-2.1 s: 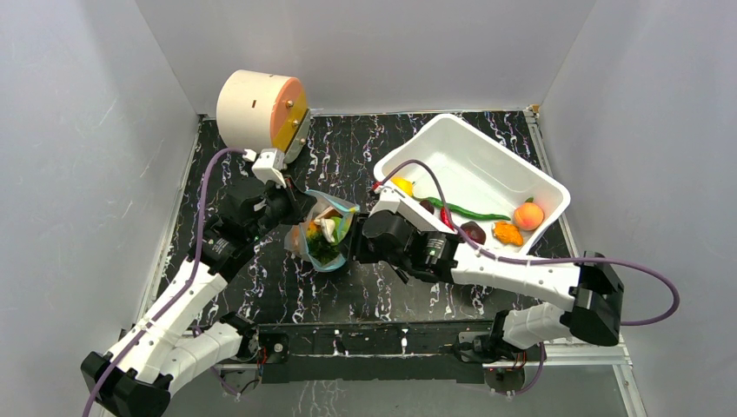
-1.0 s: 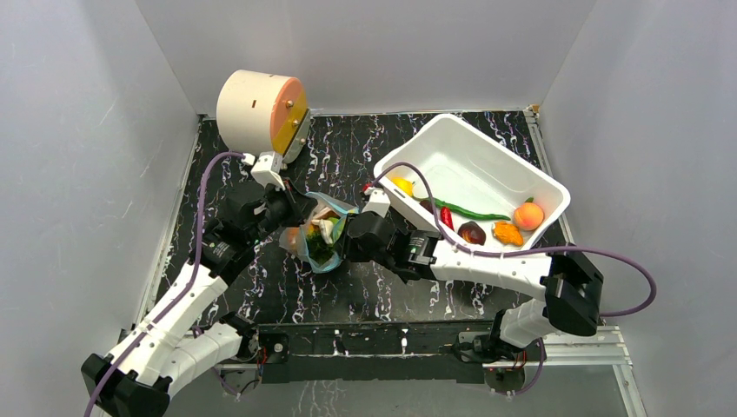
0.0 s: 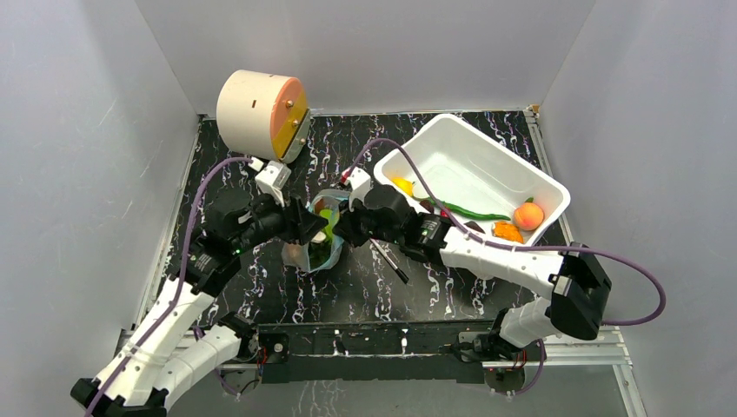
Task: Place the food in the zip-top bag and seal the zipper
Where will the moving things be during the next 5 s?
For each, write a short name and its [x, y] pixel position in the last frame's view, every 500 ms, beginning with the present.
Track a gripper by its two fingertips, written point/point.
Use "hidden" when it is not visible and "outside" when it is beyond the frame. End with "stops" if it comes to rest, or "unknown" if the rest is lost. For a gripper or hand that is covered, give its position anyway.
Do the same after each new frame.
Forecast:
clear zip-top bag with food: [316, 234] [313, 241] [313, 246] [311, 247] [312, 249] [312, 248] [315, 259] [325, 262] [334, 264] stops
robot's left gripper: [315, 213]/[326, 219] [316, 217]/[324, 231] [287, 198]/[300, 202] [304, 195]/[314, 195] [299, 190]/[313, 192] [299, 201]/[310, 202] [316, 205]/[316, 205] [326, 209]/[326, 210] [335, 225]/[335, 226] [338, 230]/[338, 230] [336, 232]/[336, 234]
robot's right gripper: [333, 229]/[333, 229] [326, 222]/[326, 222] [324, 225]/[324, 225] [323, 230]/[323, 230] [324, 230]/[324, 230] [324, 230]/[324, 230] [324, 235]/[326, 229] [334, 223]/[341, 201] [342, 239]/[344, 212] [335, 237]/[334, 224] [334, 235]/[334, 235]

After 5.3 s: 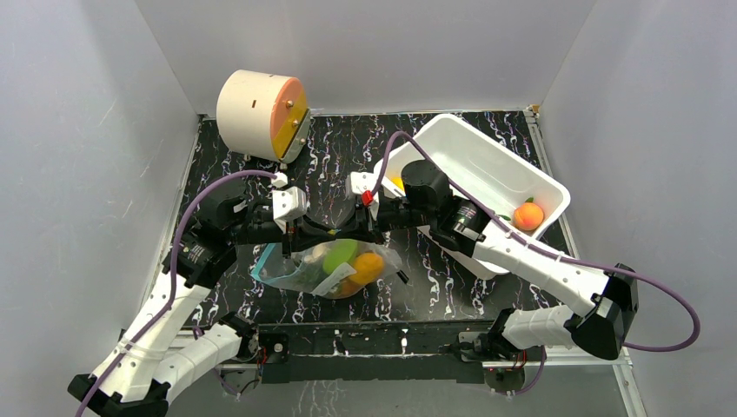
clear zip-top bag with food: [330, 265] [333, 267] [336, 270] [332, 271] [327, 271] [330, 271] [336, 272] [348, 274] [344, 275] stops
robot's left gripper: [336, 235]/[336, 235] [333, 235]/[333, 236] [329, 241]/[329, 241] [330, 240]/[331, 241] [329, 237]/[330, 241] [330, 238]/[331, 238] [329, 239]/[329, 240] [327, 240]/[327, 241] stops
robot's right gripper: [333, 235]/[333, 235] [341, 236]/[341, 236] [339, 241]/[339, 229] [328, 250]/[327, 239] [326, 242]/[326, 242] [326, 243]/[326, 243] [330, 241]/[330, 241] [335, 244]/[335, 244] [332, 247]/[331, 238] [323, 244]/[323, 240] [324, 240]/[324, 240]

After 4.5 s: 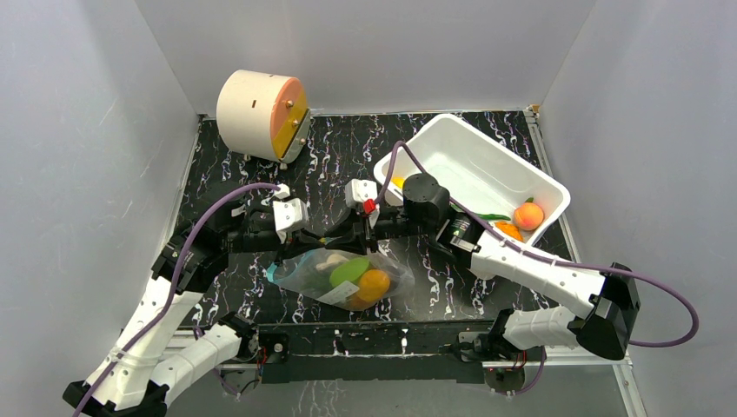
clear zip-top bag with food: [343, 275] [342, 275] [340, 277] [340, 275] [341, 271] [339, 270] [335, 271] [328, 273] [318, 274] stops
robot's left gripper: [324, 242]/[324, 242] [322, 242]/[322, 242] [319, 248]/[319, 248] [319, 248]/[319, 248] [321, 244]/[321, 244] [312, 243]/[312, 243] [313, 245]/[313, 245] [318, 239]/[319, 241] [310, 229]/[317, 248] [319, 235]/[320, 239] [322, 239]/[323, 245]
robot's right gripper: [323, 246]/[323, 240] [324, 239]/[324, 239] [326, 237]/[326, 237] [324, 265]/[322, 242] [321, 244]/[321, 244] [325, 237]/[325, 237] [326, 251]/[326, 226] [313, 252]/[313, 252] stops

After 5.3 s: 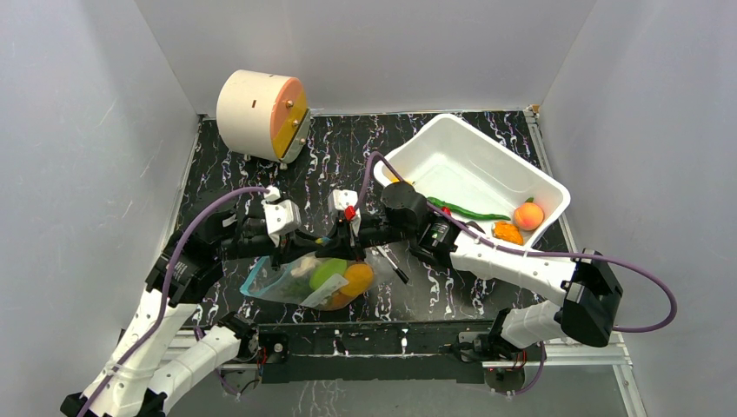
clear zip-top bag with food: [314, 278] [318, 277] [321, 276] [323, 275] [332, 277] [339, 279] stops
robot's left gripper: [322, 243]/[323, 244] [321, 246]/[321, 247] [323, 233]/[327, 248] [324, 241]/[324, 241] [322, 244]/[322, 245] [321, 247]/[321, 247] [322, 248]/[322, 248] [321, 245]/[321, 246] [319, 249]/[319, 250] [313, 256]/[313, 256] [314, 253]/[314, 253]
robot's right gripper: [313, 255]/[313, 255] [321, 253]/[321, 253] [320, 252]/[320, 252] [318, 252]/[318, 252] [321, 252]/[321, 252] [326, 253]/[326, 245] [323, 250]/[323, 243] [322, 244]/[322, 244] [325, 245]/[325, 245] [329, 239]/[331, 230] [318, 270]/[318, 245]

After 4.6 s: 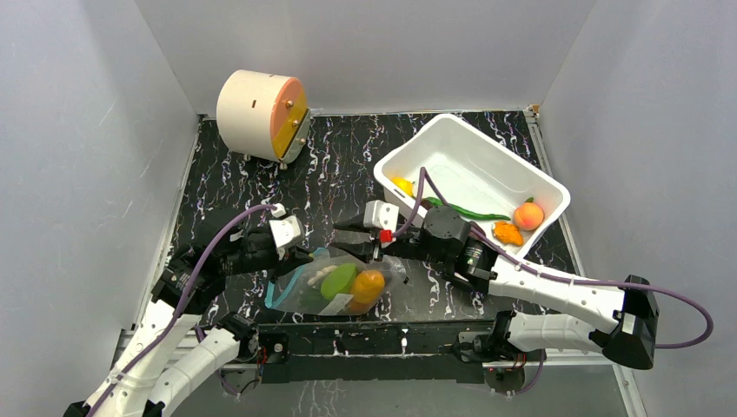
clear zip-top bag with food: [334, 283] [337, 281] [340, 278] [336, 277] [332, 276] [330, 276] [330, 276] [330, 276] [327, 276] [324, 274] [319, 273]
robot's right gripper: [329, 242]/[331, 230] [317, 269]/[318, 245] [317, 250]/[317, 250] [323, 247]/[323, 247] [323, 256]/[323, 242] [313, 255]/[313, 244] [308, 250]/[308, 243] [308, 248]/[308, 248] [310, 244]/[310, 244] [317, 238]/[317, 238] [329, 227]/[329, 227]

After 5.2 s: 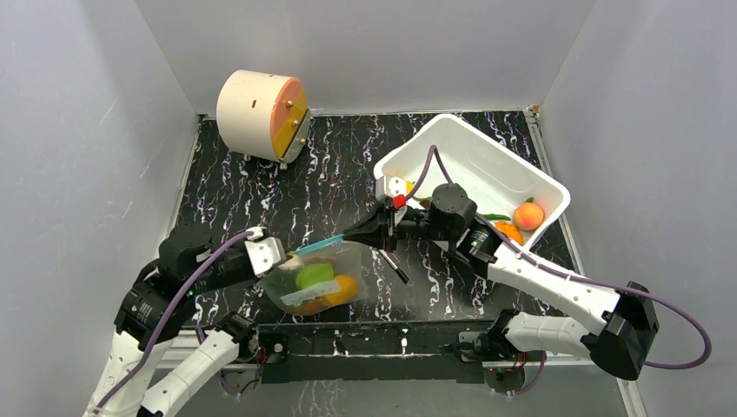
clear zip-top bag with food: [316, 278] [313, 276] [316, 284] [323, 278] [342, 261] [350, 260] [326, 260] [288, 299] [285, 275] [285, 256] [287, 250]
robot's left gripper: [291, 252]/[291, 252] [295, 254]/[295, 255] [298, 257]/[298, 257] [294, 255]/[294, 255] [285, 255]/[285, 255] [278, 243]/[279, 246] [221, 203]/[255, 232] [167, 193]/[219, 213] [183, 194]/[231, 215] [197, 197]/[241, 219] [228, 202]/[268, 216]
robot's right gripper: [343, 234]/[343, 234] [325, 262]/[325, 237] [303, 267]/[302, 249] [311, 253]/[311, 253] [349, 226]/[349, 226] [351, 232]/[351, 232] [332, 236]/[332, 236] [276, 263]/[276, 263] [273, 230]/[273, 230] [282, 201]/[286, 193] [298, 178]/[319, 161]

